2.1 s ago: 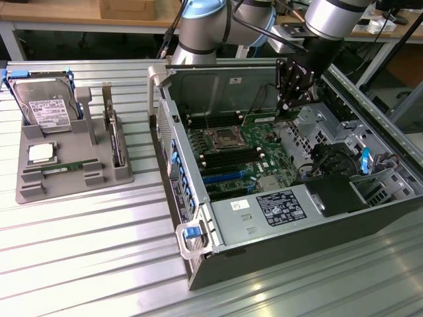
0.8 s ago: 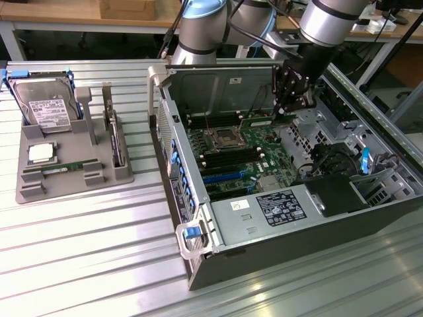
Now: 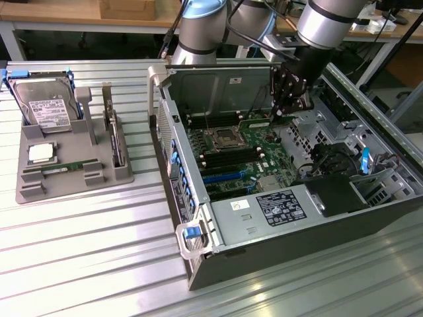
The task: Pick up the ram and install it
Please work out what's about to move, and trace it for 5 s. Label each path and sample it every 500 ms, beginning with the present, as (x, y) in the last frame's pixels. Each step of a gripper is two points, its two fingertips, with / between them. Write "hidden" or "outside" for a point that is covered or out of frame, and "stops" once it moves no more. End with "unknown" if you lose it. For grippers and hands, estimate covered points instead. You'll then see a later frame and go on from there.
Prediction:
green RAM stick: (265, 124) (264, 125) (263, 126) (263, 127) (262, 128) (261, 130) (260, 131) (260, 132) (258, 133) (256, 135) (253, 137)
gripper: (272, 118)/(273, 119) (272, 119)/(272, 120) (271, 121)/(271, 121) (270, 122)/(270, 123) (269, 123)/(270, 124) (269, 124)/(269, 125) (268, 125)/(269, 126) (268, 126)/(268, 127) (266, 127)/(267, 128) (263, 129)/(263, 129) (260, 132)/(260, 133)

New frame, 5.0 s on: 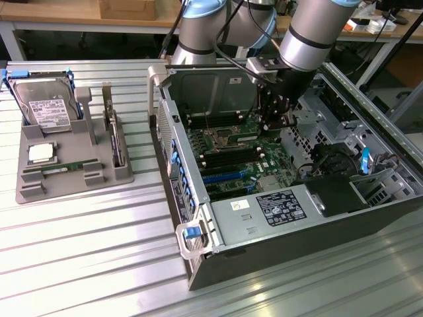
green RAM stick: (253, 137) (247, 142) (242, 147) (236, 152) (235, 154) stops
gripper: (260, 132)/(260, 133) (252, 137)/(253, 138) (245, 142)/(246, 143) (244, 147)/(244, 147) (243, 148)/(243, 149) stops

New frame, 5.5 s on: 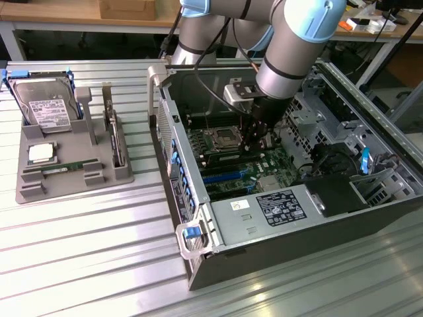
gripper: (243, 151)/(243, 151) (243, 151)/(244, 151) (243, 152)/(243, 152) (243, 149)/(244, 153) (247, 145)/(248, 145) (264, 143)/(264, 143) (277, 135)/(277, 135) (277, 135)/(277, 135) (274, 136)/(274, 136) (264, 140)/(265, 141) (260, 147)/(260, 147)

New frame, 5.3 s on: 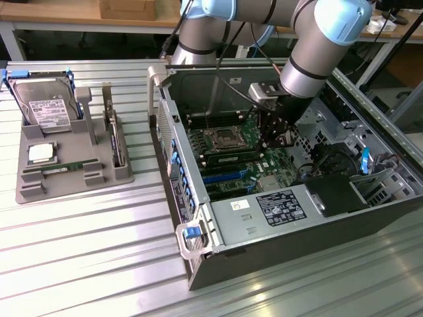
gripper: (260, 148)/(260, 148) (260, 147)/(260, 147) (250, 147)/(250, 147) (231, 150)/(231, 150) (219, 153)/(219, 153) (218, 155)/(218, 155) (219, 153)/(219, 153) (231, 151)/(231, 151) (248, 148)/(248, 148) (266, 145)/(266, 146) (273, 140)/(273, 140)

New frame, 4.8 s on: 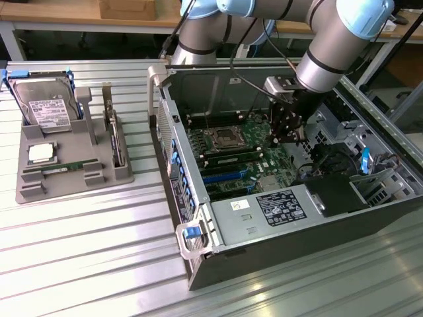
gripper: (271, 143)/(271, 143) (275, 136)/(275, 136) stops

